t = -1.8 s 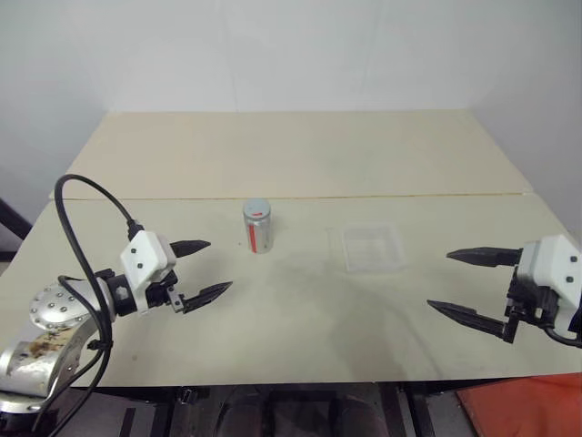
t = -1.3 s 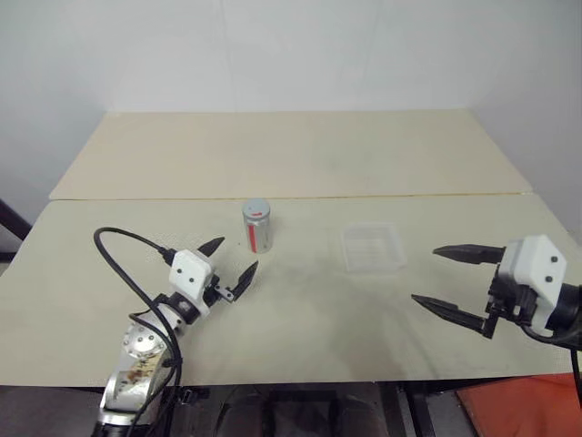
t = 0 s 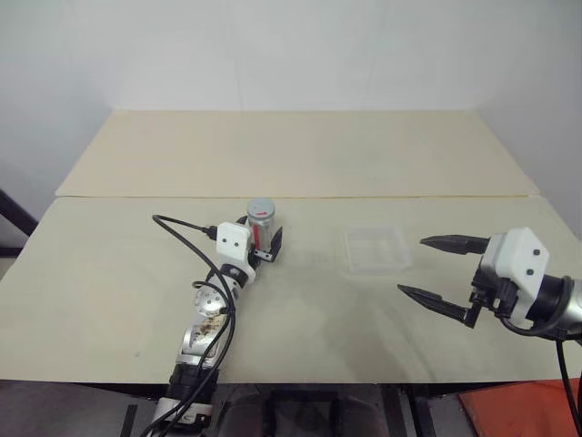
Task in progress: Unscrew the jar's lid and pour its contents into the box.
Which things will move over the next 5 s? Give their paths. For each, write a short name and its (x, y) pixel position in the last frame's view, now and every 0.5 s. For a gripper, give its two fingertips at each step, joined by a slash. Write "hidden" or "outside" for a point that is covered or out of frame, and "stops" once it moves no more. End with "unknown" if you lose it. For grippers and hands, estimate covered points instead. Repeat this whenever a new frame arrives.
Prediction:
silver jar with red stripe: (262, 229) (263, 221) (265, 211) (286, 217) (296, 222) (297, 224) (298, 226) (298, 226) (297, 233) (304, 243) (309, 243)
grey lid with red arrow: (261, 209) (261, 202) (263, 192) (286, 199) (298, 204) (299, 207) (300, 209) (300, 209) (299, 216) (306, 228) (311, 228)
left gripper: (249, 215)/(282, 226) (251, 211)/(280, 221) (254, 205)/(277, 213) (275, 212)/(297, 224) (286, 216)/(306, 231) (286, 217)/(307, 233) (287, 219)/(308, 235) (287, 219)/(308, 236) (288, 228)/(307, 245) (293, 239)/(314, 258) (296, 238)/(318, 258)
right gripper: (419, 241)/(397, 285) (403, 221)/(375, 259) (382, 195)/(349, 228) (325, 181)/(288, 208) (304, 183)/(273, 205) (305, 180)/(274, 203) (307, 180)/(272, 207) (304, 186)/(273, 213) (299, 198)/(277, 224) (294, 211)/(292, 244) (291, 206)/(301, 248)

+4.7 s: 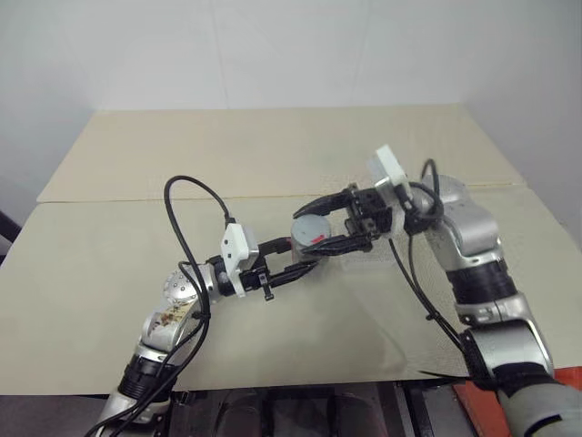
silver jar with red stripe: (308, 245) (309, 241) (304, 237) (303, 232) (304, 232) (305, 233) (312, 241) (324, 249) (323, 245) stops
grey lid with red arrow: (311, 230) (311, 226) (306, 223) (305, 215) (307, 215) (308, 216) (316, 226) (330, 235) (327, 231) stops
left gripper: (296, 240)/(318, 261) (296, 237)/(318, 256) (293, 233)/(313, 250) (291, 226)/(311, 243) (292, 225)/(312, 243) (294, 226)/(313, 244) (301, 234)/(320, 253) (312, 242)/(334, 263) (311, 239)/(331, 259) stops
right gripper: (293, 216)/(301, 250) (290, 199)/(301, 246) (324, 166)/(296, 208) (311, 183)/(272, 216) (313, 188)/(278, 215) (312, 194)/(283, 217) (314, 207)/(297, 234) (310, 219)/(320, 257) (309, 205)/(322, 248) (329, 185)/(330, 232) (313, 190)/(293, 233)

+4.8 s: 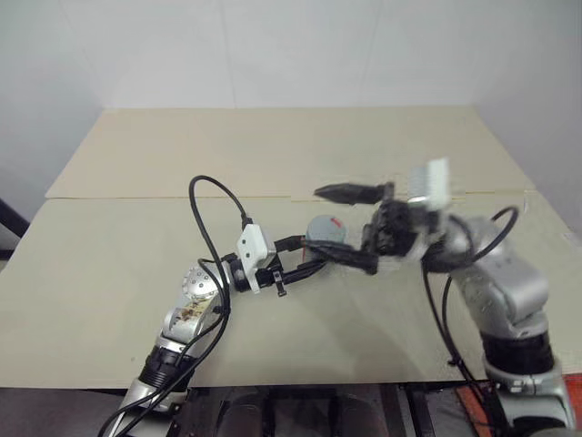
silver jar with red stripe: (322, 244) (317, 242) (313, 241) (307, 238) (308, 238) (309, 238) (307, 237) (305, 237) (306, 238) stops
grey lid with red arrow: (326, 232) (321, 229) (318, 228) (311, 226) (312, 225) (312, 224) (310, 224) (308, 224) (309, 226) stops
left gripper: (310, 239)/(328, 260) (305, 238)/(325, 258) (302, 236)/(321, 256) (296, 235)/(315, 253) (298, 234)/(317, 253) (298, 233)/(316, 253) (296, 233)/(314, 252) (294, 234)/(313, 252) (295, 235)/(314, 253) stops
right gripper: (314, 192)/(303, 243) (313, 187)/(278, 218) (328, 200)/(295, 232) (350, 206)/(318, 238) (323, 195)/(290, 229) (321, 197)/(289, 229) (332, 202)/(300, 232) (338, 205)/(306, 235) (330, 207)/(299, 238) (322, 211)/(294, 239) (319, 212)/(294, 236)

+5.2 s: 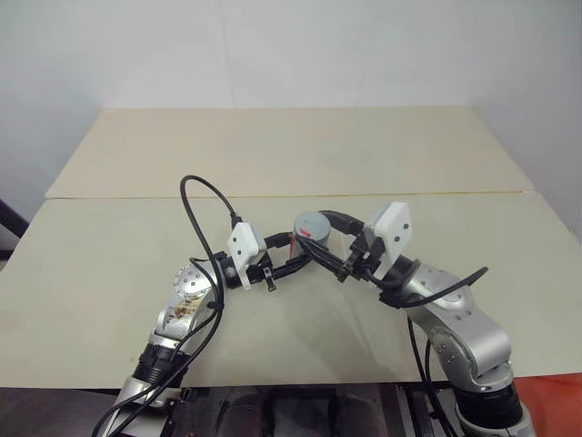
silver jar with red stripe: (309, 239) (310, 242) (313, 236) (317, 233) (329, 226) (354, 211) (380, 195) (375, 199) (366, 202) (335, 161) (386, 188)
grey lid with red arrow: (312, 228) (313, 208) (413, 209) (448, 290) (441, 316) (445, 318) stops
left gripper: (298, 236)/(316, 255) (300, 239)/(319, 258) (303, 232)/(320, 250) (306, 230)/(323, 248) (320, 221)/(335, 238) (351, 204)/(363, 215) (383, 186)/(391, 193) (378, 190)/(385, 201) (364, 189)/(371, 210) (331, 149)/(341, 170) (389, 182)/(397, 187)
right gripper: (318, 212)/(295, 235) (319, 193)/(295, 217) (422, 198)/(393, 209) (459, 277)/(425, 286) (452, 289)/(411, 303) (444, 272)/(402, 290) (437, 256)/(394, 276) (439, 249)/(395, 269) (439, 248)/(395, 268) (436, 247)/(392, 267) (437, 257)/(393, 275)

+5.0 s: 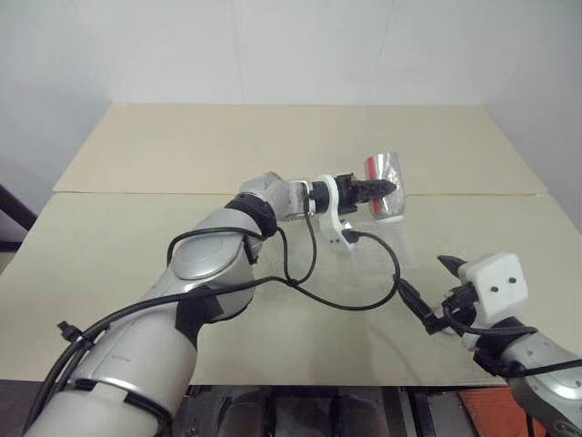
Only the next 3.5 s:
silver jar with red stripe: (386, 188) (352, 196) (318, 204) (292, 211) stops
left gripper: (389, 182)/(397, 187) (350, 190)/(363, 196) (311, 198)/(328, 205) (281, 204)/(301, 214) (273, 206)/(306, 221) (262, 226)/(290, 244) (230, 241)/(252, 273) (219, 258)/(236, 297)
right gripper: (437, 257)/(393, 275) (428, 256)/(386, 276) (419, 256)/(379, 278) (410, 256)/(372, 279) (412, 259)/(374, 281) (406, 255)/(369, 278) (448, 268)/(423, 309) (495, 278)/(476, 323)

